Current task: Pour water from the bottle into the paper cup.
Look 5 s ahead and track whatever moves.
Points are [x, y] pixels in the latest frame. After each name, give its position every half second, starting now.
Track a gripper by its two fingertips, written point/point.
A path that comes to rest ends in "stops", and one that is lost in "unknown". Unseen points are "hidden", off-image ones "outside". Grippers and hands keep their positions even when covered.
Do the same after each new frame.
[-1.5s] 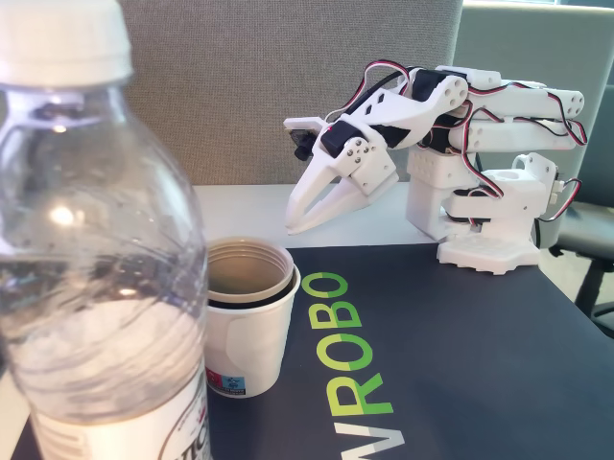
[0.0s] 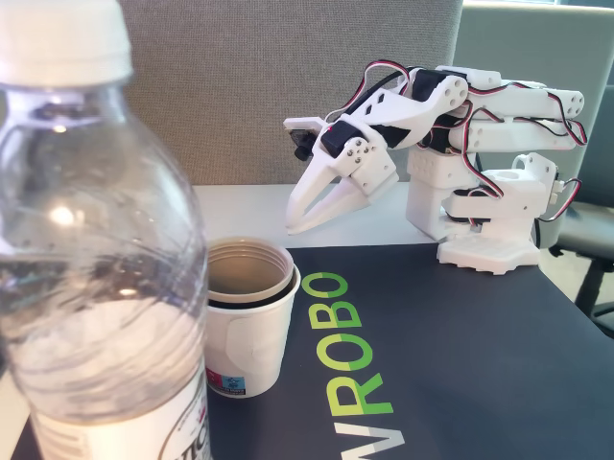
clear plastic water bottle: [106, 273] [106, 273] [106, 273] [106, 273] [102, 272] [87, 267] [91, 258] [100, 218] [115, 186] [135, 198] [154, 209]
white paper cup: [245, 315] [245, 315] [245, 315] [245, 315] [242, 315] [233, 315] [233, 316] [237, 316] [244, 310] [248, 295] [253, 281]
left gripper: outside outside [257, 387]/[273, 458] [219, 386]/[210, 458] [158, 372]/[112, 458] [115, 313]/[59, 436] [91, 271]/[39, 318] [96, 158]/[46, 150] [120, 78]/[72, 27] [144, 116]/[105, 21] [168, 155]/[137, 15]
right gripper: [289, 233]/[287, 225] [276, 235]/[272, 230] [262, 237]/[257, 235] [246, 247]/[265, 263] [228, 264]/[285, 304] [208, 285]/[290, 326] [205, 293]/[285, 329] [203, 299]/[285, 331] [205, 296]/[290, 323] [210, 281]/[296, 303] [215, 266]/[301, 284]

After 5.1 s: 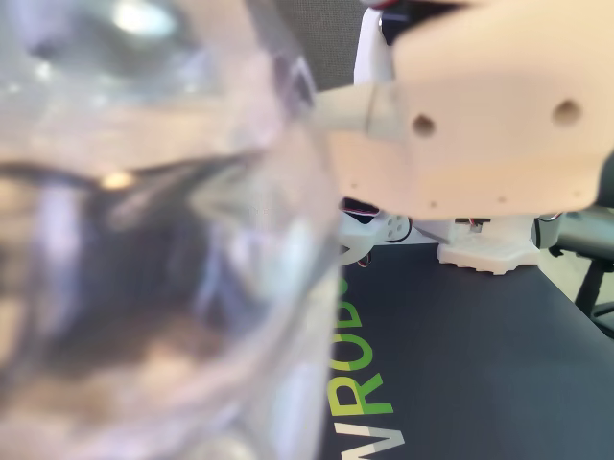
clear plastic water bottle: [158, 211] [141, 233] [124, 255] [111, 261] [113, 199] [114, 138] [112, 119] [110, 122] [112, 118] [115, 111] [119, 105]
white paper cup: [254, 278] [263, 265] [273, 252] [277, 243] [262, 253] [248, 263] [259, 269] [266, 270] [258, 267] [250, 262] [242, 256]
left gripper: [173, 163]/[144, 14] [164, 209]/[123, 63] [156, 255]/[103, 112] [146, 285]/[85, 143] [135, 250]/[77, 104] [124, 214]/[70, 64] [121, 208]/[68, 57] [122, 212]/[69, 61] [121, 209]/[69, 56] [119, 200]/[68, 46] [117, 192]/[67, 36]
right gripper: [216, 264]/[302, 280] [223, 255]/[310, 272] [230, 246]/[317, 263] [232, 242]/[320, 260] [216, 253]/[303, 275] [201, 264]/[285, 290] [211, 274]/[301, 298] [218, 276]/[311, 298] [210, 271]/[302, 295] [202, 265]/[293, 288] [194, 258]/[284, 282]

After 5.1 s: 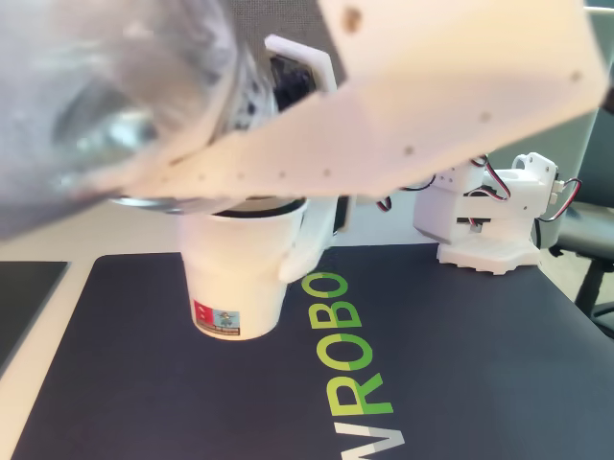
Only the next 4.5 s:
clear plastic water bottle: [120, 103] [123, 106] [127, 108] [130, 110] [130, 109] [130, 107] [131, 119] [132, 130] stops
white paper cup: [241, 255] [245, 257] [250, 259] [253, 261] [253, 261] [253, 261] [250, 260] [247, 260] [248, 261] [251, 263]
left gripper: [117, 191]/[67, 34] [124, 191]/[73, 30] [131, 192]/[79, 27] [137, 192]/[85, 24] [139, 191]/[85, 22] [140, 190]/[86, 21] [140, 203]/[86, 34] [139, 215]/[86, 47] [139, 220]/[86, 53] [139, 220]/[86, 53]
right gripper: [192, 257]/[282, 281] [196, 260]/[288, 283] [200, 262]/[293, 285] [203, 264]/[297, 287] [203, 264]/[297, 287] [203, 264]/[297, 287] [200, 263]/[293, 285] [197, 262]/[289, 284] [199, 264]/[291, 286] [201, 265]/[294, 288]

